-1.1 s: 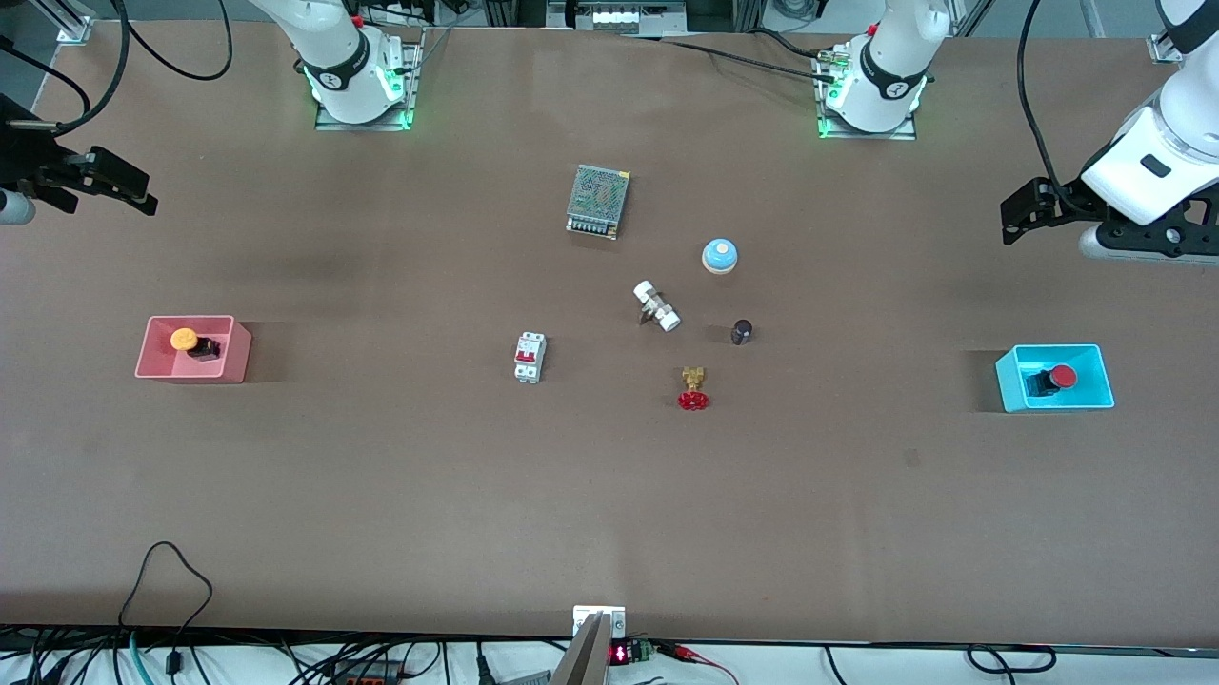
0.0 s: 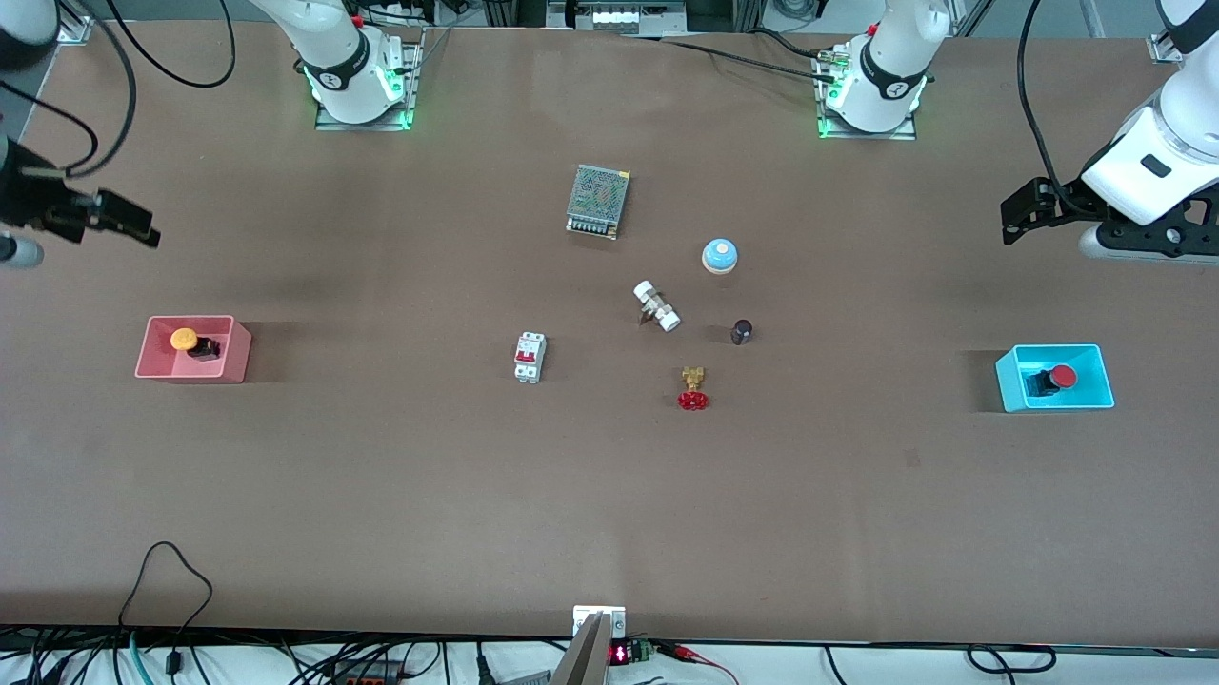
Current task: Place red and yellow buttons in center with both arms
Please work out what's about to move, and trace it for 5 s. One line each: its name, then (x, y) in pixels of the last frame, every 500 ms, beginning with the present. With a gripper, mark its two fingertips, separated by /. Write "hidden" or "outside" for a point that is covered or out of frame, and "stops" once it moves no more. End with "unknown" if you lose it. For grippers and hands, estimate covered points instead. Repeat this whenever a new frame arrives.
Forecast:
robot's left gripper: (1007, 238)/(1086, 243) (1006, 247)/(1083, 250) (1025, 274)/(1099, 273) (1064, 336)/(1134, 332) (1074, 393)/(1137, 395) (1049, 382)/(1106, 385) (1038, 379)/(1087, 382) (1035, 378)/(1072, 381) (1033, 380)/(1064, 382) (1037, 380)/(1056, 381) (1048, 382)/(1068, 383)
robot's right gripper: (83, 238)/(153, 242) (92, 309)/(158, 316) (126, 352)/(186, 354) (146, 353)/(203, 351) (149, 344)/(204, 341) (157, 340)/(211, 338) (163, 343)/(214, 340) (172, 343)/(211, 341) (180, 342)/(205, 341) (172, 346)/(193, 344) (167, 334)/(191, 332)

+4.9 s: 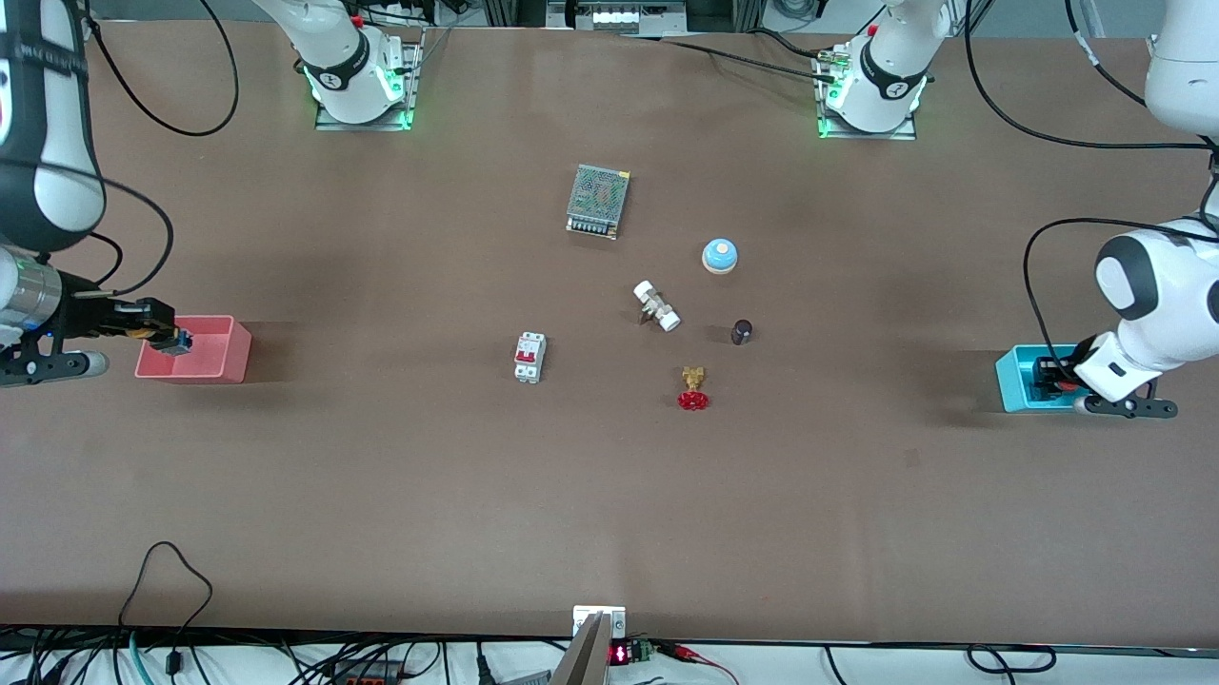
yellow push button: (166, 337) (324, 354) (367, 362) (392, 370) (409, 375) stops
red push button: (1059, 382) (1089, 384) hidden hidden hidden hidden hidden (811, 346) stops
robot's left gripper: (1038, 383)/(1058, 384) (1078, 377)/(1101, 379) (971, 370)/(992, 378) (855, 349)/(875, 353) (804, 349)/(823, 350) (796, 346)/(817, 346) (785, 347)/(835, 345) (827, 351)/(886, 348) (907, 341)/(978, 342) (991, 300)/(1068, 299) (1012, 257)/(1088, 258)
robot's right gripper: (147, 332)/(171, 329) (305, 348)/(327, 352) (369, 360)/(389, 367) (395, 368)/(413, 376) (399, 368)/(416, 376) (388, 376)/(423, 394) (318, 355)/(370, 379) (201, 331)/(261, 350) (53, 300)/(123, 311) (41, 272)/(113, 280) (58, 238)/(129, 245)

